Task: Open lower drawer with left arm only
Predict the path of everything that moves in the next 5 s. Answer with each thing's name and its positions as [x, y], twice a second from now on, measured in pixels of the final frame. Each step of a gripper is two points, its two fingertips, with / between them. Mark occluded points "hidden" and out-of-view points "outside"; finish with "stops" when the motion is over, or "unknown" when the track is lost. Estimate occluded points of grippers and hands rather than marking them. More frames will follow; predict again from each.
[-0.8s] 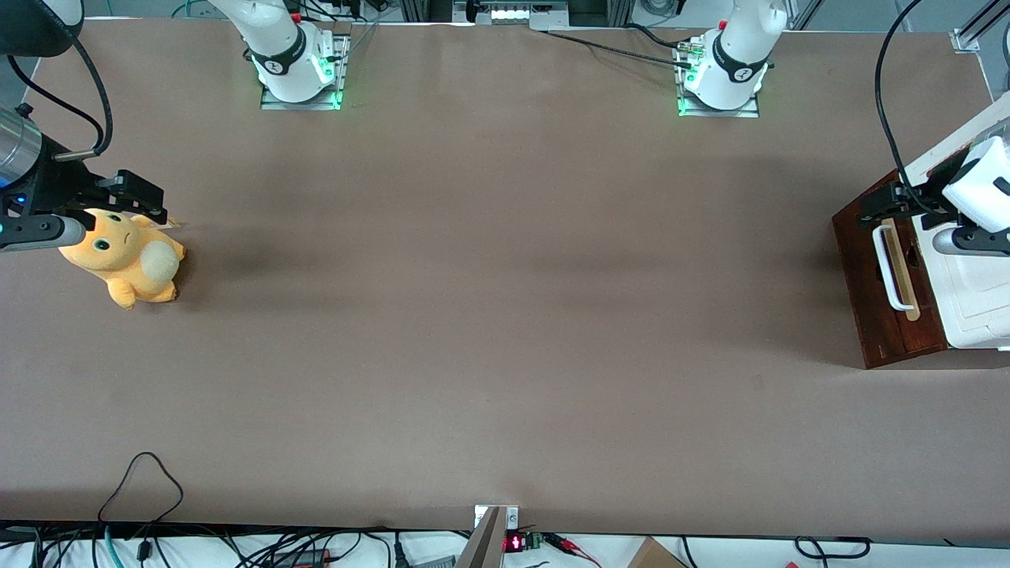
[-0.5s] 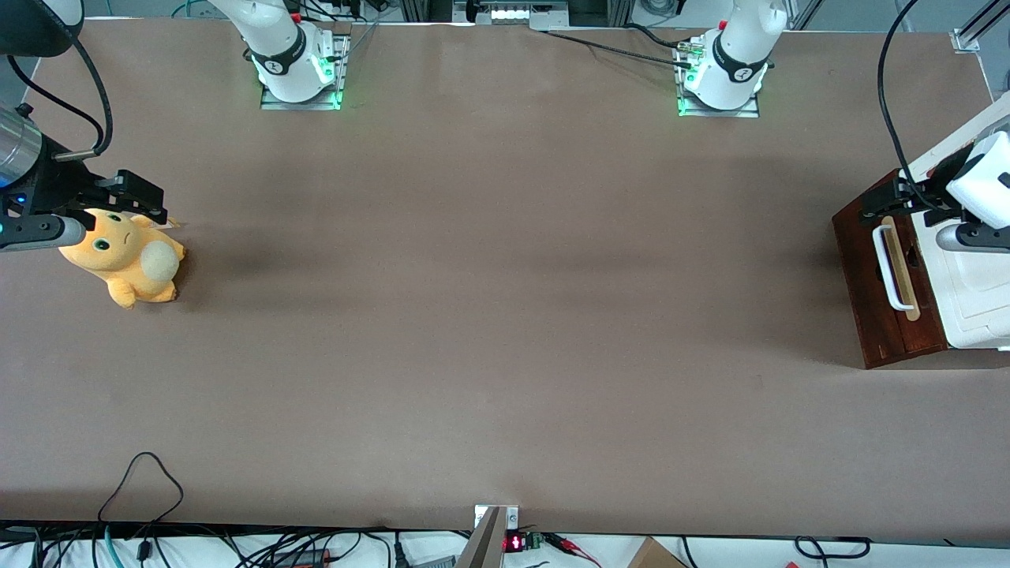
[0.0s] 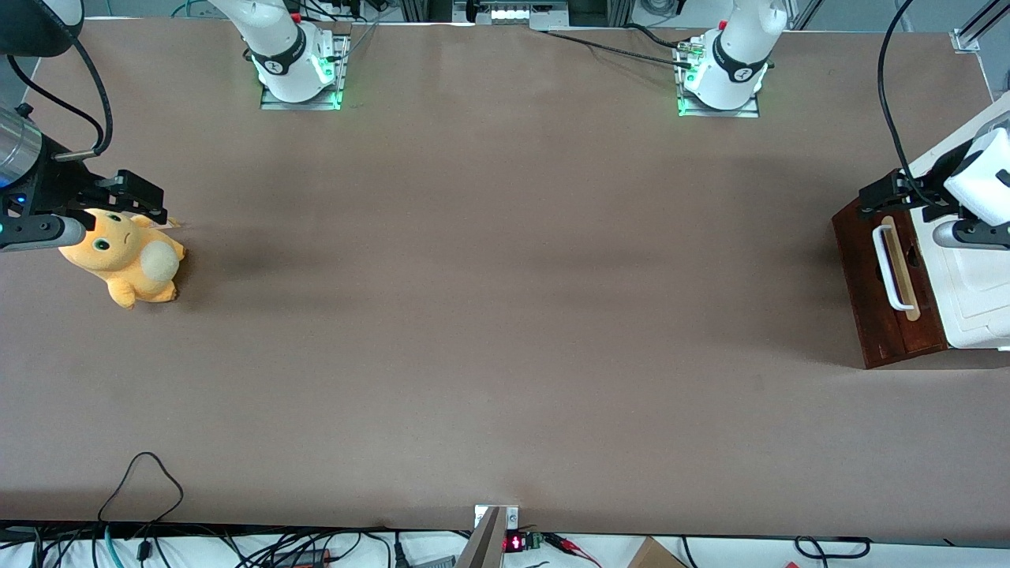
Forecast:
gripper: [860, 214]/[922, 216] [857, 207]/[919, 216] [866, 206]/[943, 210] [822, 212]/[881, 198] [822, 236]/[860, 222] [851, 252]/[880, 240] [863, 258]/[890, 247] [870, 263]/[895, 252] [877, 262]/[899, 250] [891, 265]/[909, 255] [894, 265]/[909, 257]

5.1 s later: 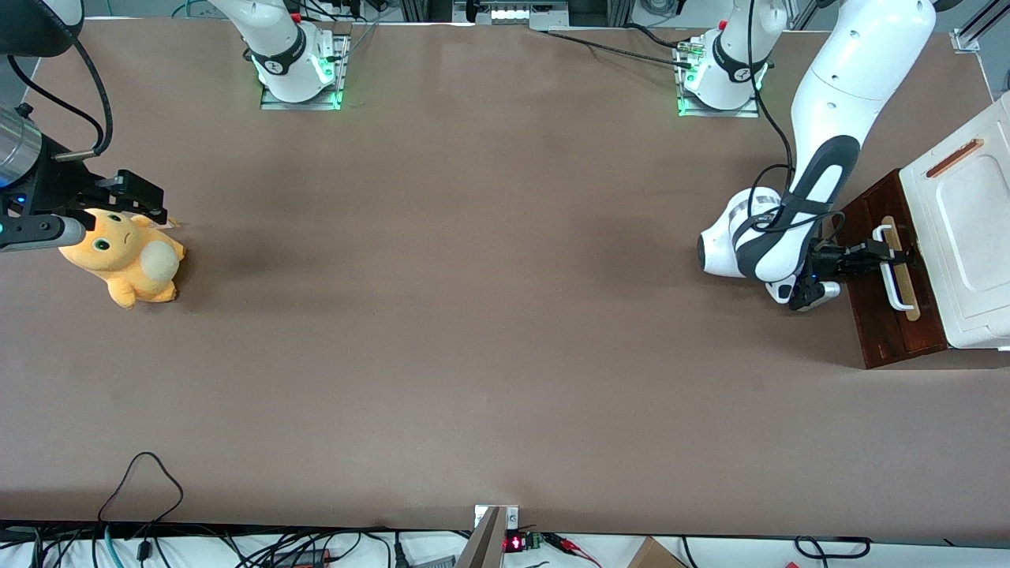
wooden drawer with white handle: [939, 267] [939, 267] [939, 267] [939, 267] [939, 267] [922, 268] [895, 268] [884, 268] stops
gripper: [893, 265]/[908, 257] [895, 265]/[906, 259] [898, 269]/[908, 264] [900, 269]/[906, 266] [899, 269]/[905, 266] [883, 271]/[889, 269] [844, 273]/[849, 270] [836, 275]/[847, 269] [819, 275]/[849, 260] [781, 274]/[828, 258] [775, 247]/[838, 234]

